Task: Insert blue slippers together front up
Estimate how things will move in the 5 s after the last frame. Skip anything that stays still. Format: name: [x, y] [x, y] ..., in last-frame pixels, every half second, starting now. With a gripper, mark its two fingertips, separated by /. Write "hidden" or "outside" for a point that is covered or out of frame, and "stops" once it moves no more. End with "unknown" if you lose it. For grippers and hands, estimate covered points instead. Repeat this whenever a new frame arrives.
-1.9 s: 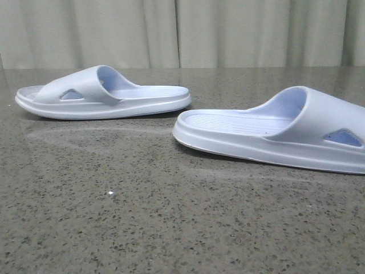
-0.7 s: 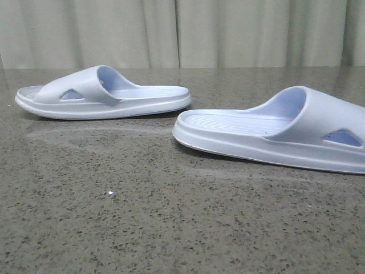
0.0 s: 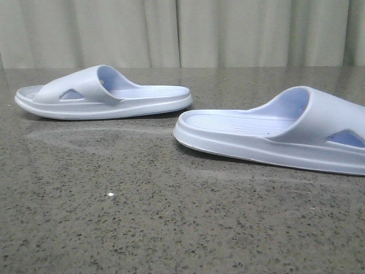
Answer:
pale blue slipper: [103, 96] [103, 96] [103, 96] [103, 96] [103, 96] [103, 96] [103, 96] [101, 94] [99, 92] [93, 87] [77, 69]
pale blue slipper: [282, 133] [282, 133] [282, 133] [282, 133] [281, 133] [279, 133] [279, 132] [278, 132] [277, 131] [272, 120] [255, 71]

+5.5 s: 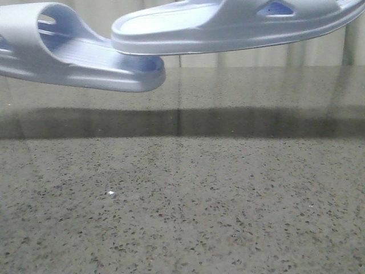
pale blue slipper: [60, 51] [67, 39] [78, 41] [80, 59] [92, 56] [106, 82] [119, 99] [122, 101] stops
pale blue slipper: [237, 22] [213, 26] [182, 35] [159, 54] [174, 45] [185, 69] [186, 74] stops
left gripper: outside outside outside [2, 10]/[0, 24] [11, 17]/[4, 30] [31, 54]/[20, 69] [48, 62]/[31, 79] outside outside outside outside
right gripper: outside [297, 21]/[308, 33] [266, 39]/[276, 51] [225, 55]/[235, 65] [243, 46]/[253, 58] [273, 33]/[279, 47] [280, 31]/[285, 45] outside outside outside outside

